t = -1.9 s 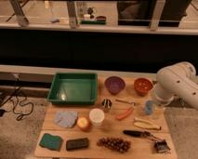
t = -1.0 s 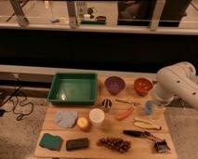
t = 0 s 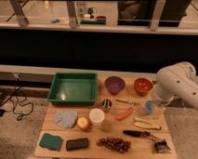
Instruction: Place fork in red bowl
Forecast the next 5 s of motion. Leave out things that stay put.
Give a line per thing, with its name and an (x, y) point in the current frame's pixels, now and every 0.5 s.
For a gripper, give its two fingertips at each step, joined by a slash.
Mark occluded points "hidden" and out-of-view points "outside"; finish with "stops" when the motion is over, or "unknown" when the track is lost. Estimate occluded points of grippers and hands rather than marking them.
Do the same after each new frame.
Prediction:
robot's right gripper: (155, 117)/(149, 94) (153, 118)/(147, 95) (142, 118)/(135, 96) (137, 113)/(131, 93) (137, 113)/(130, 93) (135, 112)/(129, 92) (132, 110)/(126, 90) (131, 107)/(126, 89) stops

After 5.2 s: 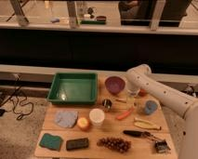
robot's right gripper: (128, 106)/(125, 89) (129, 104)/(126, 87) (128, 104)/(128, 87) (129, 107)/(129, 90) (128, 108)/(128, 92) (127, 107)/(126, 92) (127, 107)/(126, 92) (127, 105)/(126, 95) (127, 102)/(127, 97) (127, 100)/(127, 99) (127, 100)/(127, 99)

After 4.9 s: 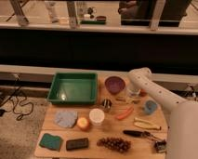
metal fork: (128, 101) (128, 101) (128, 101) (128, 101) (128, 100) (128, 98) (129, 95) (130, 92) (131, 87) (133, 81) (136, 78)
robot's right gripper: (127, 100)/(127, 99) (127, 100)/(127, 99) (127, 100)/(127, 99) (127, 100)/(127, 99) (127, 98)/(127, 97) (127, 97)/(127, 96) (128, 95)/(128, 94) (129, 93)/(129, 92) (131, 89)/(130, 87) (131, 82)/(131, 81) (134, 77)/(134, 76)

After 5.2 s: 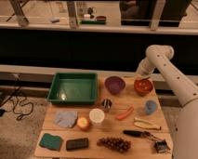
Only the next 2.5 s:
metal fork: (137, 78) (139, 82) (140, 81) (140, 81) (141, 81) (142, 81)
robot's right gripper: (136, 77)/(136, 76) (136, 81)/(136, 80) (136, 80)/(136, 79) (138, 79)/(138, 78) (140, 79)/(140, 78) (141, 80)/(141, 79)

